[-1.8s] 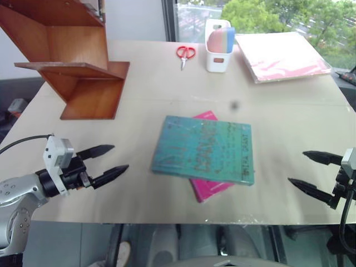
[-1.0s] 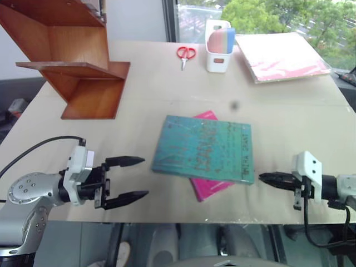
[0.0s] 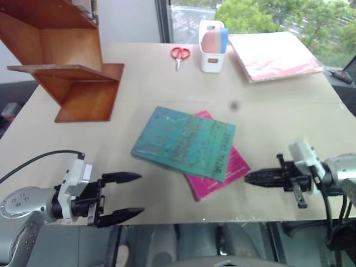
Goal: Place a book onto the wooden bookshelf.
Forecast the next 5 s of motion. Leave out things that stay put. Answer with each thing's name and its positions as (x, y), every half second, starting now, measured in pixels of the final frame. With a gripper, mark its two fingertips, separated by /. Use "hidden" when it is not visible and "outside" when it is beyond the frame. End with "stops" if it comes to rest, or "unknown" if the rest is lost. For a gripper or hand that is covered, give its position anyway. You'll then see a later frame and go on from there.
teal book: (187, 142) (180, 144) (187, 125) (186, 124) (185, 123) (182, 125) (179, 130) (179, 130) (176, 134) (175, 135) (173, 136)
pink book: (205, 155) (200, 156) (200, 155) (198, 157) (196, 160) (191, 162) (186, 162) stops
left gripper: (142, 176)/(145, 209) (137, 179)/(141, 212) (131, 178)/(141, 207) (136, 165)/(147, 192) (141, 152)/(154, 176) (145, 143)/(159, 166) (146, 145)/(159, 168) (141, 149)/(154, 171) (133, 145)/(148, 164) (129, 144)/(144, 161) (129, 145)/(144, 161)
right gripper: (244, 177)/(244, 180) (184, 125)/(185, 128) (186, 113)/(188, 118) (199, 117)/(200, 122) (212, 121)/(212, 125) (215, 127)/(216, 130) (216, 123)/(217, 126) (218, 115)/(219, 118) (207, 126)/(207, 129) (211, 117)/(211, 119) (207, 121)/(207, 123)

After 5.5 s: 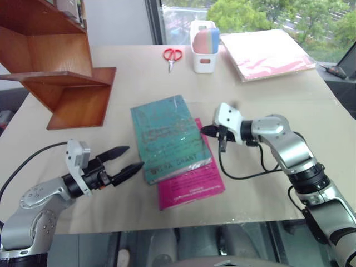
teal book: (170, 138) (171, 138) (172, 137) (174, 137) (175, 134) (192, 84) (130, 40) (74, 51) (61, 57) stops
pink book: (186, 162) (187, 162) (188, 161) (189, 161) (190, 161) (193, 160) (192, 161) (191, 160) stops
left gripper: (130, 147)/(144, 162) (138, 144)/(147, 158) (146, 140)/(151, 152) (155, 135)/(154, 146) (157, 137)/(155, 143) (175, 104)/(172, 109) (115, 44)/(113, 52) (68, 47)/(67, 57) (57, 51)/(55, 63) (24, 40)/(32, 72) (115, 97)/(129, 112)
right gripper: (200, 130)/(200, 132) (206, 130)/(205, 142) (213, 129)/(213, 154) (220, 127)/(220, 166) (220, 132)/(220, 171) (227, 120)/(223, 157) (238, 92)/(226, 121) (225, 67)/(212, 99) (214, 49)/(199, 85) (218, 47)/(203, 80) (241, 91)/(227, 116)

